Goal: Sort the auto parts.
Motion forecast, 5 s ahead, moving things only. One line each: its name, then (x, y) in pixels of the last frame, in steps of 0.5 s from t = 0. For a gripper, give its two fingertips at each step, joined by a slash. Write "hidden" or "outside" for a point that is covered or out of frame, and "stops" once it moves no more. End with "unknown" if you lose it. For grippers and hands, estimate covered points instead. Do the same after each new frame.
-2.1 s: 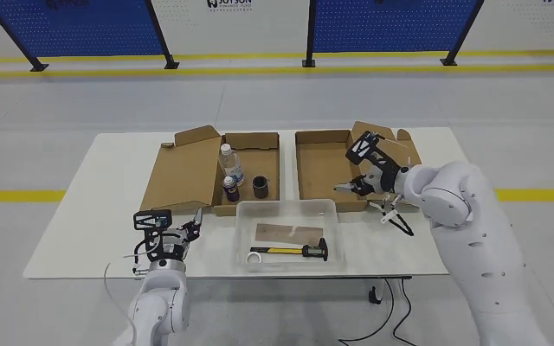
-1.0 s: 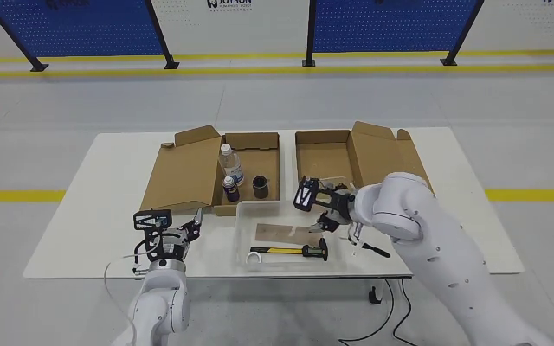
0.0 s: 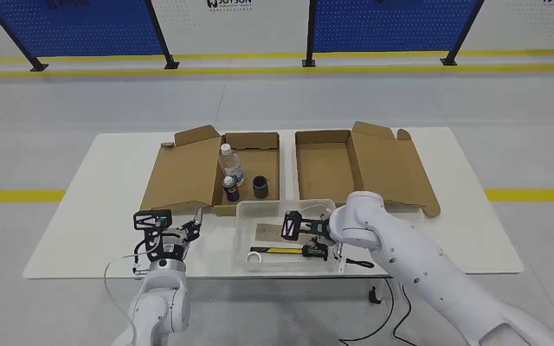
black and yellow digital caliper: (293, 251) (293, 251) (293, 251) (288, 244) (283, 238) (278, 228) (275, 203) (277, 185) (286, 172) (323, 139) (342, 147)
robot's right gripper: (311, 246)/(315, 224) (309, 255)/(311, 233) (304, 258)/(305, 237) (304, 259)/(305, 240) (301, 253)/(302, 242) (292, 237)/(295, 226) (284, 216)/(290, 206) (278, 206)/(284, 200) (282, 191)/(289, 186) (323, 153)/(333, 151) (339, 161)/(349, 161)

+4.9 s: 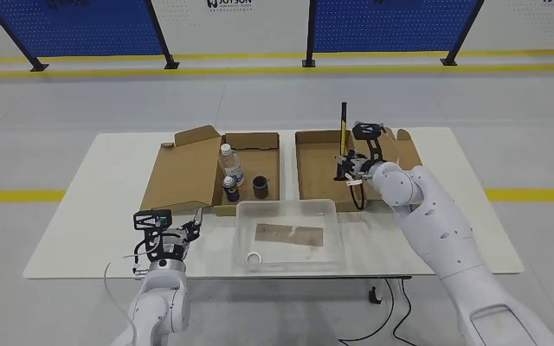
black and yellow digital caliper: (342, 144) (342, 159) (345, 165) (341, 176) stops
robot's right gripper: (338, 157)/(348, 157) (338, 172)/(347, 172) (342, 178)/(352, 179) (329, 168)/(367, 170) (309, 174)/(347, 156) (284, 228)/(317, 197) (276, 246)/(305, 214) (273, 247)/(302, 216) (271, 248)/(301, 216) (268, 249)/(293, 225) (269, 248)/(280, 235)

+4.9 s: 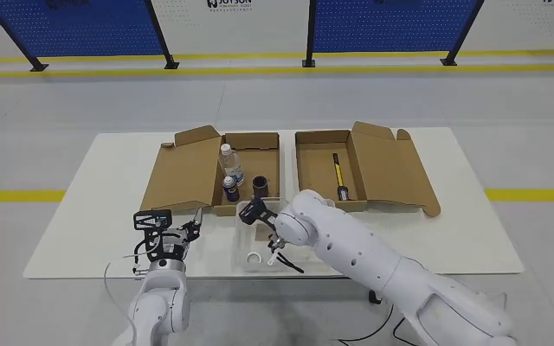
white tape roll: (254, 259) (254, 259) (254, 258) (257, 257) (261, 255) (261, 253) (255, 235) (261, 227) (269, 223) (309, 187) (337, 178)
robot's right gripper: (271, 246)/(283, 233) (258, 255)/(269, 241) (256, 259)/(266, 244) (262, 252)/(273, 240) (263, 254)/(272, 244) (268, 250)/(269, 250) (262, 233)/(262, 232) (269, 225)/(269, 225) (272, 220)/(273, 220) (312, 180)/(313, 180) (348, 174)/(349, 173)

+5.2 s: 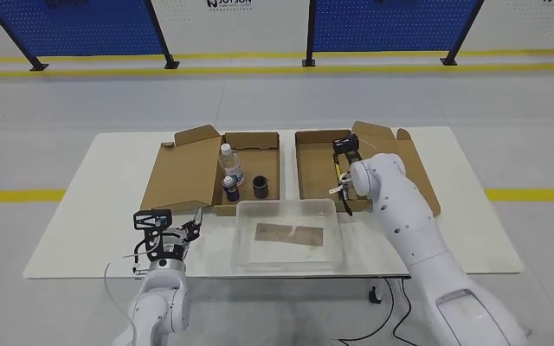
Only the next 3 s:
white tape roll: (345, 181) (336, 189) (332, 192) stops
robot's right gripper: (353, 179)/(354, 179) (342, 187)/(343, 187) (331, 190)/(343, 186) (305, 166)/(339, 160) (321, 154)/(359, 153) (362, 178)/(398, 178) (382, 197)/(422, 197)

